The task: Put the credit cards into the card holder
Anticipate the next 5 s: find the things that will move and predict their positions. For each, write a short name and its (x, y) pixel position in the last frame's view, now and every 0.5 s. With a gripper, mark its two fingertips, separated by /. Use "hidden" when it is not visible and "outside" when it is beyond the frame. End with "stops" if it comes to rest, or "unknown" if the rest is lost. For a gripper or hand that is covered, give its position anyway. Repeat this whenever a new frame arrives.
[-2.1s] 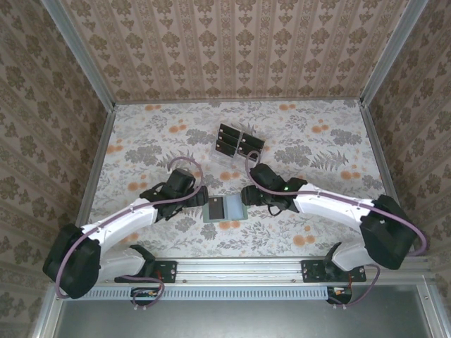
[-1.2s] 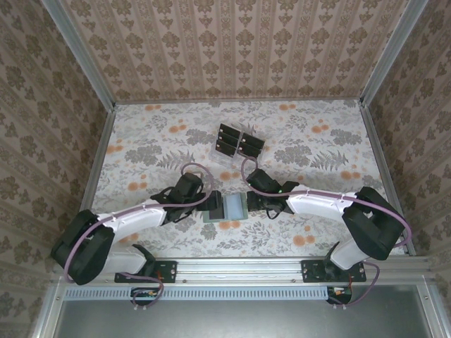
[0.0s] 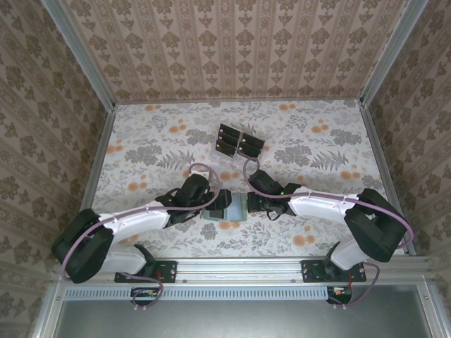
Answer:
green card holder: (225, 207) (233, 209) (245, 217) (244, 217) (243, 217) (242, 214) (243, 211) stops
robot's left gripper: (206, 195)/(228, 195) (222, 192)/(243, 193) (236, 193)/(256, 195) (235, 195)/(256, 197) (233, 195)/(254, 197) (231, 196)/(252, 198) (234, 197)/(255, 200) (241, 197)/(262, 200) (243, 202)/(264, 204) (242, 201)/(263, 203) (237, 193)/(258, 192)
robot's right gripper: (252, 201)/(252, 201) (250, 197)/(259, 197) (270, 194)/(280, 195) (256, 218)/(267, 217) (255, 227)/(265, 227) (259, 214)/(260, 214) (256, 209)/(256, 209) (260, 209)/(266, 209) (271, 204)/(273, 204) (269, 207)/(269, 207) (256, 210)/(256, 210)

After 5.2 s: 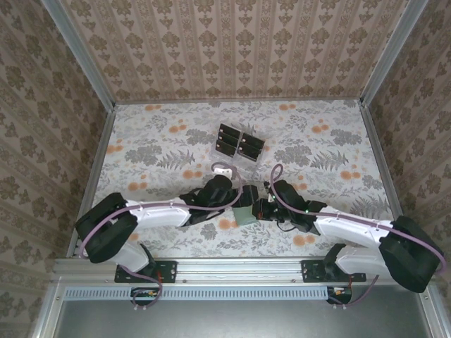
robot's left gripper: (234, 191)/(255, 190) (209, 189)/(233, 189) (208, 194)/(230, 197) (211, 197)/(234, 202) stops
robot's right gripper: (252, 209)/(252, 209) (249, 212)/(249, 212) (248, 212)/(248, 212) (248, 212)/(248, 212) (249, 195)/(257, 195) (255, 199)/(262, 199) (258, 200)/(261, 200) (259, 199)/(259, 199) (250, 199)/(250, 199) (246, 202)/(246, 202) (247, 204)/(247, 204)

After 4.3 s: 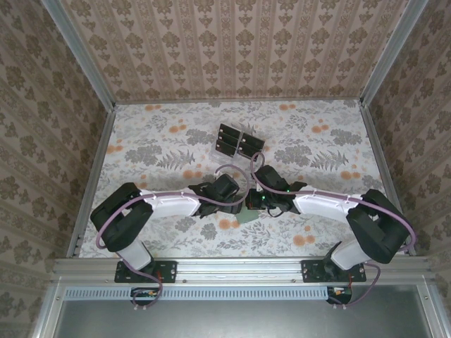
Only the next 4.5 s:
robot's left gripper: (214, 196)/(236, 202) (214, 196)/(236, 202) (214, 196)/(236, 202) (214, 197)/(236, 202) (213, 197)/(235, 201) (204, 197)/(226, 198) (200, 195)/(223, 195) (143, 162)/(170, 156) (129, 170)/(155, 167) (134, 164)/(158, 162)
robot's right gripper: (247, 201)/(247, 201) (247, 204)/(247, 204) (248, 204)/(248, 204) (246, 204)/(246, 204) (245, 205)/(245, 205) (244, 206)/(244, 206) (234, 204)/(246, 203) (264, 155)/(289, 158) (321, 165)/(347, 174) (311, 158)/(335, 162)

